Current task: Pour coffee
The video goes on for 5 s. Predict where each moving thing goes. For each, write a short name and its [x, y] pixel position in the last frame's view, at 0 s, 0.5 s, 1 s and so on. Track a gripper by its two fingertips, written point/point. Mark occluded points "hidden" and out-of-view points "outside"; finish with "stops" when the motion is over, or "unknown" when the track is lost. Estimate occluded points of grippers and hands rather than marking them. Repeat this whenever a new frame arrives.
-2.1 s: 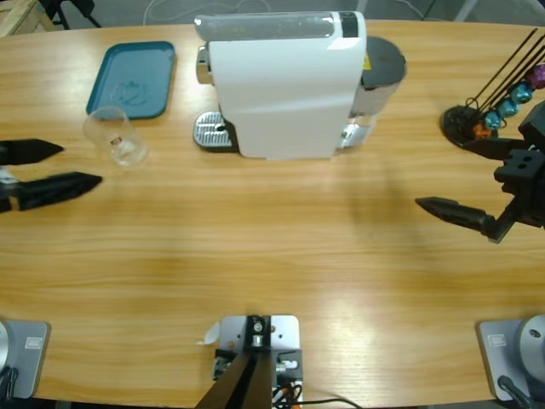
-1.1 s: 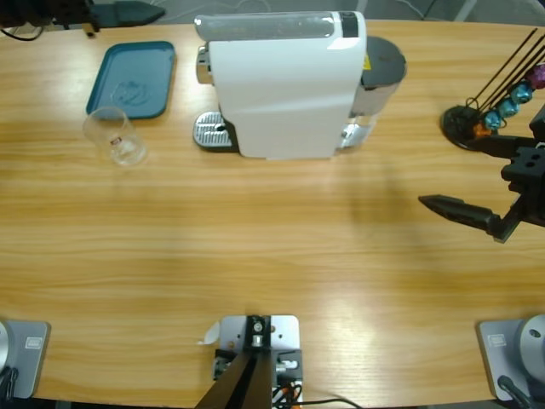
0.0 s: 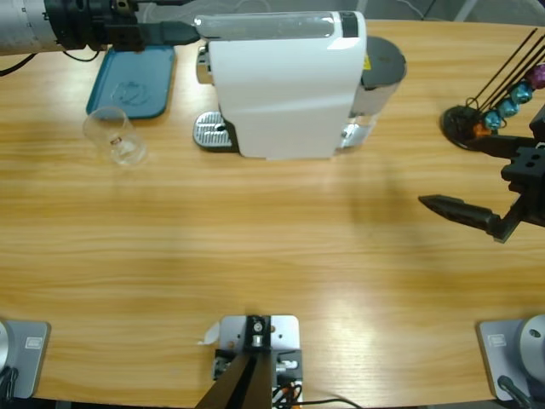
silver coffee machine lever: [265, 26] [266, 26] [326, 5] stops
robot's left gripper: [184, 12]/[184, 12] [185, 15]/[185, 15] outside outside outside/[34, 61] outside/[33, 105] outside/[44, 113] [2, 96]/[49, 115] stops
robot's right gripper: [406, 149]/[445, 97] [406, 149]/[445, 97] [408, 148]/[447, 96] [408, 147]/[448, 95] [419, 138]/[449, 103] [500, 51]/[530, 50] [506, 27]/[539, 27] [506, 14]/[540, 14] [504, 15]/[537, 16] [500, 23]/[533, 24] [508, 24]/[520, 24]

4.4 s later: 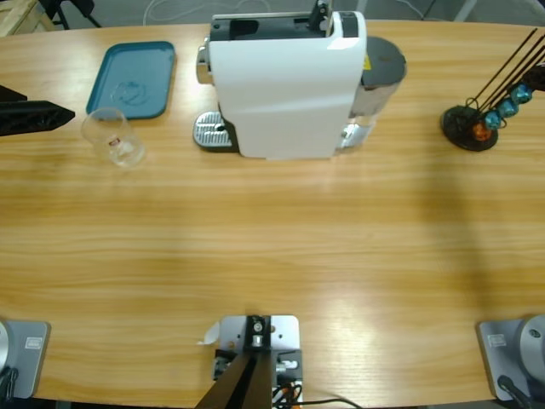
purple coffee capsule: [537, 77] [537, 77] [539, 77] hidden hidden [209, 66] [211, 40] [218, 15] [230, 18] [235, 20] [234, 21]
robot's right gripper: [499, 24]/[531, 25] [502, 23]/[526, 24] [512, 25]/[512, 25] [529, 11]/[529, 11] outside outside outside outside outside outside outside

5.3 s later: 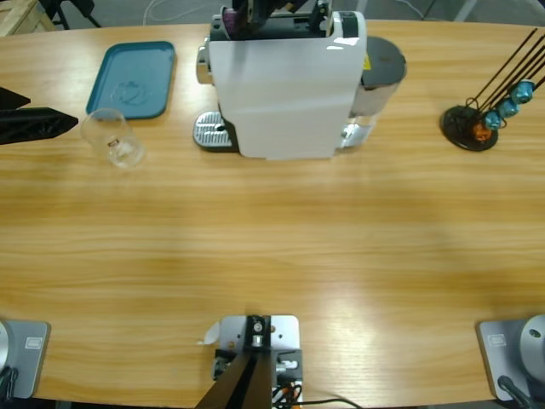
silver coffee machine lever: [326, 5] [326, 5] [326, 5] [324, 5] [320, 5] [315, 5] [304, 5] [283, 6] [267, 9] [264, 13] [262, 18]
robot's left gripper: [4, 99]/[51, 122] [4, 99]/[51, 122] [5, 99]/[52, 123] [6, 100]/[52, 124] [6, 100]/[52, 124] [6, 100]/[52, 124] [12, 102]/[59, 127] stops
robot's right gripper: [206, 2]/outside outside outside outside outside outside outside outside outside outside outside

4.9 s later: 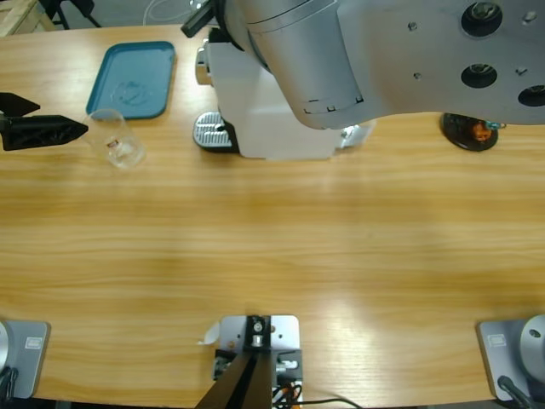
clear plastic cup: [112, 138] [112, 138] [112, 139] [112, 139] [112, 139] [117, 132] [127, 120] [130, 117] stops
robot's left gripper: [15, 105]/[61, 129] [15, 107]/[62, 131] [11, 105]/[58, 130] [10, 126]/[59, 141] [48, 135]/[95, 146] [84, 134]/[112, 141] [99, 136]/[133, 146] [63, 123]/[111, 136] [89, 98]/[136, 107] [89, 110]/[135, 118] [95, 112]/[139, 120]
robot's right gripper: outside [177, 16]/[177, 16] outside [446, 15]/outside [513, 62]/outside [536, 88]/outside outside outside outside outside outside

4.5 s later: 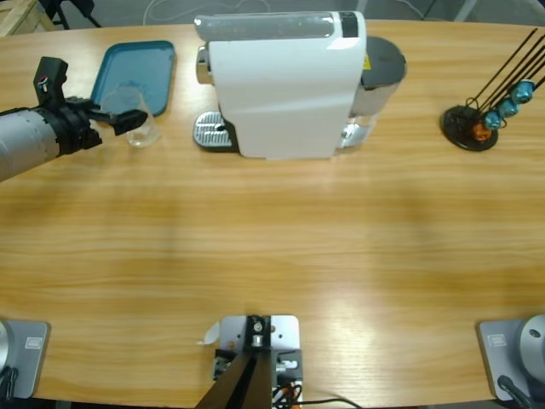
clear plastic cup: [130, 117] [130, 117] [130, 117] [129, 116] [127, 116] [149, 116] [149, 116] [149, 116] [151, 115] [157, 114] [165, 112]
robot's left gripper: [89, 110]/[135, 118] [95, 112]/[139, 120] [98, 113]/[141, 121] [95, 114]/[136, 119] [101, 114]/[132, 118] [112, 98]/[140, 109] [94, 85]/[140, 101] [111, 98]/[154, 108] [132, 105]/[142, 107] [131, 106]/[141, 108] [152, 106]/[161, 112]

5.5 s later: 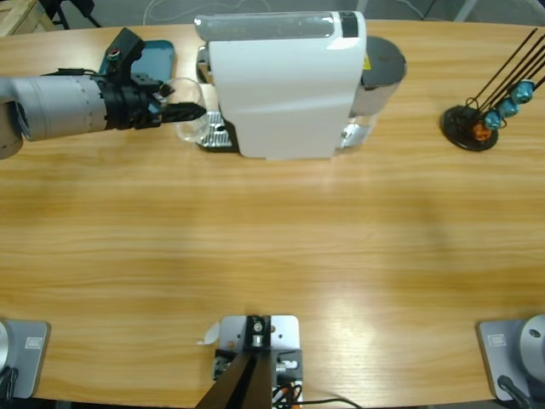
clear plastic cup: [186, 110] [197, 112] [202, 112] stops
robot's left gripper: [174, 94]/[183, 100] [179, 88]/[206, 108] [179, 85]/[213, 112] [147, 84]/[185, 114] [30, 86]/[77, 117] outside/[41, 130] outside/[45, 132] stops
robot's right gripper: outside outside outside outside [528, 155]/outside outside outside outside outside outside outside

